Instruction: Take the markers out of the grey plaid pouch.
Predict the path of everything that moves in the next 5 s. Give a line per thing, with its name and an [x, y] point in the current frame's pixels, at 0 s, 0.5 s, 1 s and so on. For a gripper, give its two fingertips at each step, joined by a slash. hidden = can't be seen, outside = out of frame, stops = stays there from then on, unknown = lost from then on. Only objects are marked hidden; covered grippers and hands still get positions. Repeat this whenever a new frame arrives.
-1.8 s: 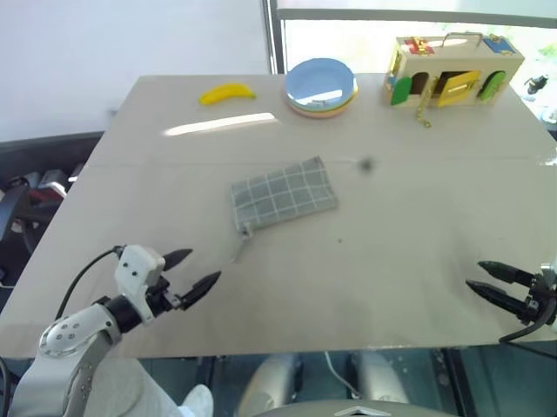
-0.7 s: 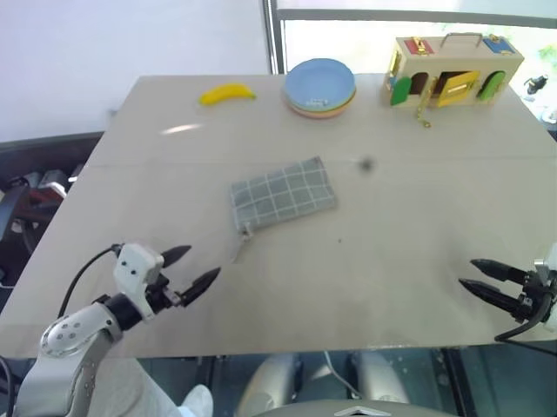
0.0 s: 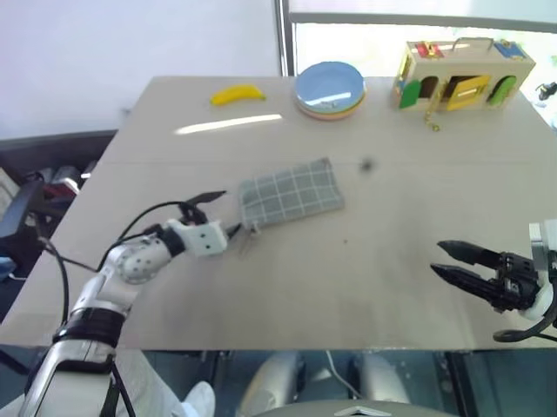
grey plaid pouch: [291, 194] [302, 189] [302, 182] [339, 182] [350, 188] [351, 189] [356, 192] [366, 191] [374, 191] [386, 199] [394, 209]
left gripper: [226, 192]/[241, 224] [272, 192]/[278, 224] [285, 200]/[284, 207] [315, 199]/[313, 206] [328, 205]/[326, 212] [331, 207]/[328, 214] [334, 208]/[331, 215] [333, 204]/[331, 210] [336, 203]/[334, 209] [341, 202]/[341, 208] [344, 212]/[346, 218]
right gripper: [437, 243]/[430, 266] [435, 241]/[428, 264] [437, 241]/[429, 263] [369, 220]/[355, 236] [346, 218]/[329, 232] [341, 221]/[336, 224] [392, 200]/[389, 203] [413, 188]/[409, 191] [408, 188]/[403, 192] [407, 189]/[389, 204] [409, 185]/[378, 216]

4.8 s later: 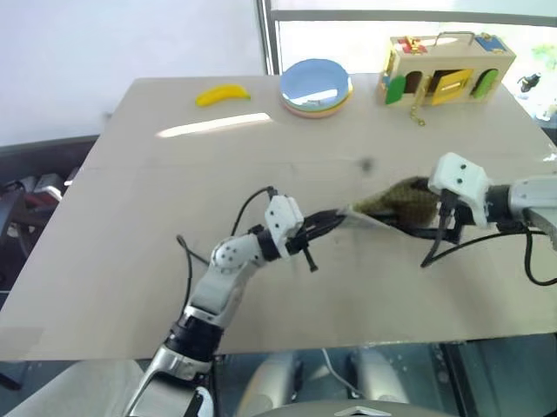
grey plaid pouch: [395, 207] [392, 213] [388, 219] [389, 222] [388, 225] [391, 225] [393, 226] [401, 223] [405, 231] [407, 236] [408, 237]
left gripper: [345, 209]/[346, 215] [344, 216]/[346, 221] [343, 223]/[346, 227] [346, 225]/[350, 228] [346, 225]/[351, 228] [350, 228]/[355, 231] [353, 228]/[358, 232] [357, 227]/[361, 231] [359, 230]/[362, 235] [359, 233]/[362, 238] [359, 234]/[363, 239]
right gripper: [413, 184]/[374, 215] [404, 186]/[383, 217] [395, 189]/[392, 218] [399, 194]/[391, 214] [387, 217]/[378, 227] [384, 219]/[374, 229] [385, 218]/[377, 228] [401, 216]/[394, 224] [394, 224]/[389, 233] [385, 230]/[379, 237] [385, 231]/[379, 238]

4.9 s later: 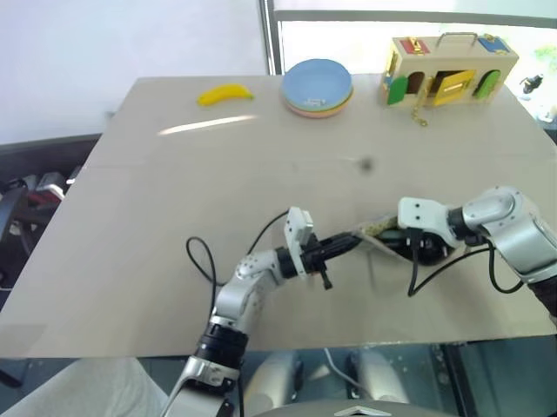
grey plaid pouch: [407, 236] [410, 240] [413, 243] [411, 242] [406, 238] [398, 232] [391, 226] [384, 217] [376, 208] [374, 191] [381, 187]
black marker with red cap: hidden hidden hidden hidden hidden [394, 240] [392, 238] [389, 234] [386, 230] [385, 214] [391, 203]
left gripper: [359, 234]/[362, 239] [362, 235]/[366, 240] [366, 236]/[369, 242] [363, 235]/[366, 240] [362, 235]/[366, 240] [355, 232]/[358, 237] [352, 226]/[356, 231] [350, 216]/[353, 221] [348, 207]/[351, 212] [345, 203]/[349, 208] [338, 200]/[342, 205]
right gripper: [385, 230]/[379, 238] [387, 232]/[381, 240] [390, 235]/[384, 242] [385, 233]/[381, 243] [379, 231]/[381, 242] [379, 227]/[381, 239] [376, 221]/[378, 232] [371, 214]/[373, 223] [366, 207]/[367, 213] [393, 195]/[391, 201] [417, 188]/[414, 198]

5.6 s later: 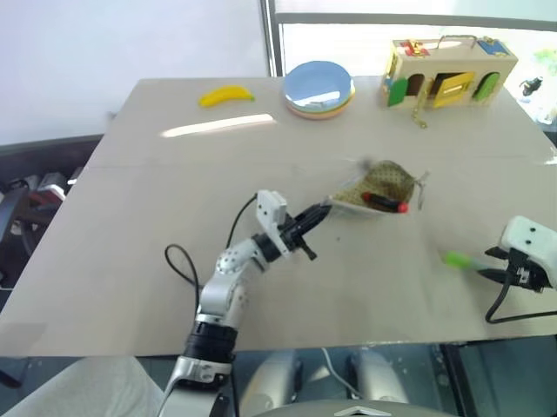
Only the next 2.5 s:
black marker with red cap: [385, 202] [389, 205] hidden hidden hidden [468, 240]
left gripper: [328, 202]/[332, 207] [333, 210]/[336, 214] [339, 216]/[342, 220] [335, 215]/[338, 220] [326, 209]/[329, 214] [318, 204]/[321, 208]
right gripper: [485, 252]/[477, 272] [446, 202]/[422, 235] [393, 194]/[380, 210] [405, 216]/[401, 223] [451, 230]/[447, 241] [473, 235]/[468, 248]

